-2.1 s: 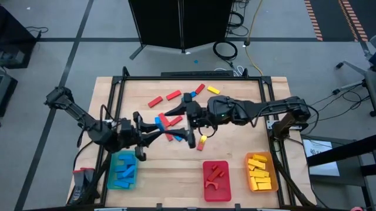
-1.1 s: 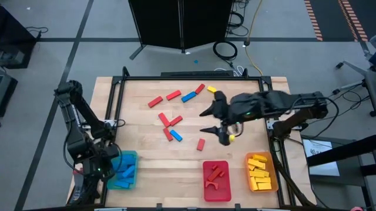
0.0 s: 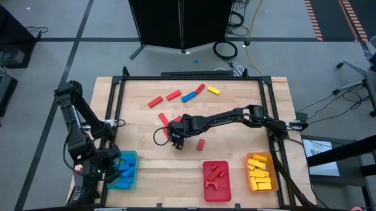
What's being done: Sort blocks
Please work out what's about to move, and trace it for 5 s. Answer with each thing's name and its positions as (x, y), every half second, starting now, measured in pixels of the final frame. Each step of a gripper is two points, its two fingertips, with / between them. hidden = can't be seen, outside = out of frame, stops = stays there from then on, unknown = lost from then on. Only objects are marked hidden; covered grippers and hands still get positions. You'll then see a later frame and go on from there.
blue rectangular block: hidden hidden hidden hidden hidden (165, 121) (160, 118) stops
robot's left gripper: (114, 164)/(119, 174) (116, 163)/(121, 173) (116, 163)/(122, 173) (117, 162)/(123, 172) (119, 162)/(124, 171) (137, 149)/(142, 157) (140, 125)/(143, 130) (152, 155)/(154, 161) (150, 124)/(149, 139) (155, 118)/(157, 132) (159, 113)/(159, 129)
robot's right gripper: (175, 137)/(179, 128) (167, 135)/(172, 127) (171, 136)/(175, 127) (175, 138)/(180, 131) (181, 135)/(182, 132) (175, 130)/(177, 128) (160, 117)/(161, 114) (159, 123)/(160, 120) (160, 130)/(160, 127) (161, 123)/(162, 119) (161, 120)/(161, 117)

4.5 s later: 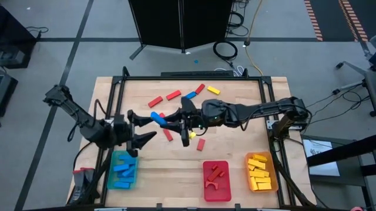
blue rectangular block: (159, 119) (159, 117) (160, 117) (160, 118) (160, 117) (149, 140) hidden hidden (126, 170) stops
robot's left gripper: (155, 118)/(157, 132) (159, 113)/(159, 129) (160, 109)/(159, 125) (162, 107)/(161, 122) (163, 111)/(162, 117) (158, 132)/(159, 136) (122, 162)/(124, 165) (115, 165)/(120, 177) (117, 169)/(123, 180) (120, 167)/(126, 178) (123, 165)/(130, 176)
robot's right gripper: (161, 123)/(162, 119) (161, 120)/(161, 117) (162, 122)/(162, 118) (162, 123)/(162, 119) (162, 122)/(162, 118) (194, 133)/(194, 121) (199, 132)/(199, 123) (188, 115)/(190, 105) (184, 91)/(189, 85) (184, 94)/(185, 94) (188, 93)/(188, 93)

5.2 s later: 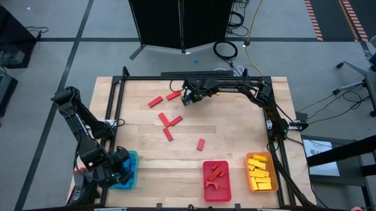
robot's left gripper: (123, 168)/(131, 177) (155, 136)/(164, 142) (172, 97)/(181, 101) (179, 84)/(179, 84) (174, 93)/(174, 93) (181, 93)/(181, 93) (183, 95)/(183, 95) (185, 107)/(185, 107) (189, 92)/(189, 92) (186, 82)/(186, 82) (186, 92)/(186, 92)
robot's right gripper: (192, 99)/(192, 99) (194, 96)/(194, 96) (232, 86)/(232, 86) (227, 92)/(227, 92) (227, 90)/(227, 90) (227, 90)/(227, 90) (224, 93)/(224, 93) (221, 97)/(221, 97) stops

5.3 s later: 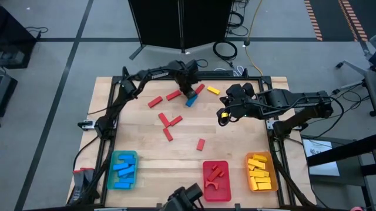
robot's left gripper: (190, 96)/(190, 96) (194, 97)/(194, 97) (189, 96)/(189, 96) (193, 98)/(193, 98) (194, 93)/(194, 93) (191, 95)/(191, 95) (182, 100)/(182, 100) (190, 94)/(190, 94) (214, 55)/(214, 55) (185, 76)/(185, 76) (181, 97)/(181, 97)
robot's right gripper: (220, 98)/(220, 98) (220, 99)/(220, 99) (218, 101)/(218, 101) (215, 101)/(215, 101) (215, 105)/(215, 105) (216, 122)/(216, 122) (220, 138)/(220, 138) (220, 138)/(220, 138) (220, 135)/(220, 135) (220, 136)/(220, 136) (221, 120)/(221, 120)

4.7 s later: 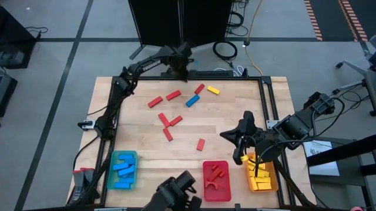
robot's left gripper: (187, 81)/(187, 81) (182, 95)/(182, 95) (186, 100)/(186, 100) (190, 112)/(190, 112) (170, 88)/(170, 88) (135, 71)/(135, 71) (134, 66)/(134, 67) (133, 66)/(134, 67) (133, 67)/(133, 68) stops
robot's right gripper: (220, 134)/(220, 134) (222, 116)/(222, 116) (221, 122)/(221, 122) (225, 122)/(225, 122) (211, 95)/(211, 95) (199, 100)/(199, 97) (193, 99)/(189, 89) (195, 104)/(191, 95) (193, 104)/(191, 96) (194, 100)/(194, 100) (188, 101)/(188, 101)

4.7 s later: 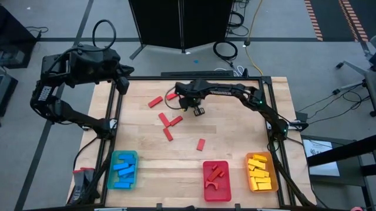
blue rectangular block: hidden hidden (194, 101) (187, 100) (178, 97) (169, 95) (175, 82) (176, 79) (175, 79) (150, 88) hidden
robot's left gripper: (133, 69)/(133, 70) (132, 70)/(132, 71) (132, 71)/(132, 72) (132, 71)/(132, 72) (129, 67)/(129, 67) (153, 79)/(153, 80) (171, 82)/(173, 93) (181, 77)/(183, 90) (184, 79)/(184, 82) (154, 91)/(156, 93) (130, 136)/(131, 138)
robot's right gripper: (193, 102)/(193, 102) (190, 101)/(190, 100) (192, 106)/(190, 98) (194, 98)/(194, 97) (173, 106)/(173, 105) (170, 95)/(170, 94) (183, 81)/(183, 79) (179, 81)/(179, 79) (179, 83)/(178, 81) (209, 69)/(213, 52) (228, 66)/(233, 52)

